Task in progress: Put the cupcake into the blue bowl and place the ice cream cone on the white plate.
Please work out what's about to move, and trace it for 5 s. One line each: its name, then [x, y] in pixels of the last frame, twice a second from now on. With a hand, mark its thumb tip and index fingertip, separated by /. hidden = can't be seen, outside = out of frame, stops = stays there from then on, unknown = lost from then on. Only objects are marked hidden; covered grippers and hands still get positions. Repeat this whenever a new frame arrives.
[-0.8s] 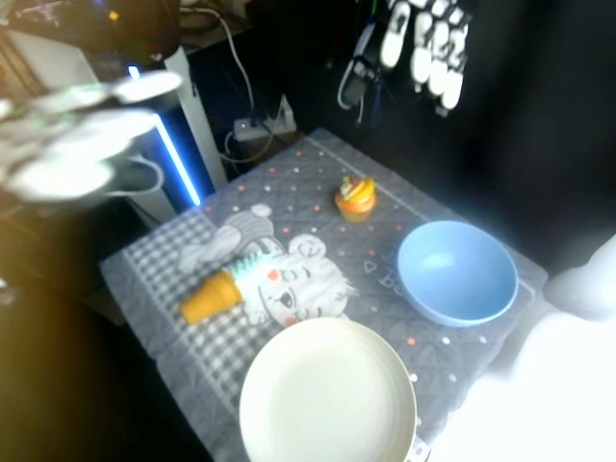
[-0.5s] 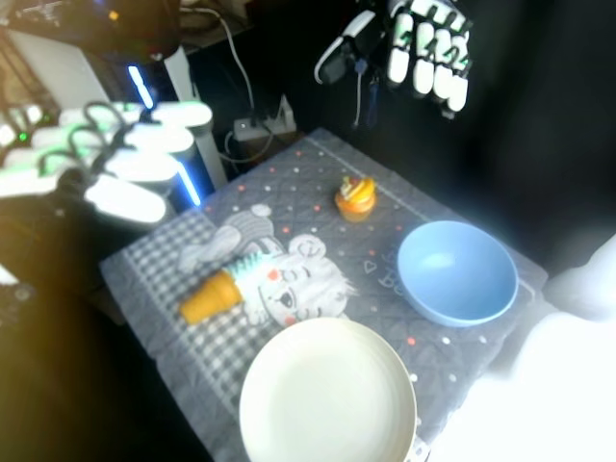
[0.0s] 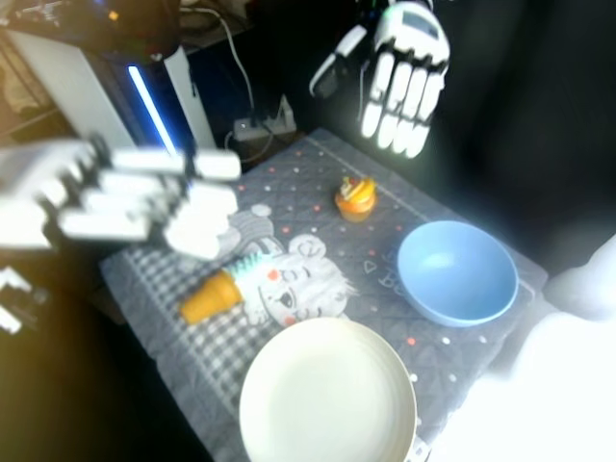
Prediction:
orange cupcake: [355, 198] [355, 198] [355, 198] hidden hidden hidden hidden [422, 161] [475, 189] [481, 231] [477, 239]
mint ice cream cone: [227, 288] [227, 288] [227, 288] [227, 287] [226, 286] [225, 285] [228, 273] [262, 292] [315, 357] [332, 378] [329, 380]
left robot hand: [164, 188]/[238, 166] [187, 220]/[259, 219] [210, 252]/[281, 272] [214, 258]/[270, 279] [218, 264]/[260, 287] [221, 269]/[249, 294] [221, 257]/[257, 284] [246, 269]/[298, 313] [294, 329]/[351, 389] [315, 353]/[367, 412] [311, 353]/[361, 411]
right robot hand: [316, 94]/[367, 135] [318, 124]/[358, 178] [321, 153]/[349, 220] [328, 162]/[349, 216] [335, 171]/[348, 211] [343, 180]/[347, 206] [354, 168]/[362, 193] [395, 159]/[413, 179] [441, 189]/[468, 211] [445, 227]/[474, 260] [442, 234]/[471, 267]

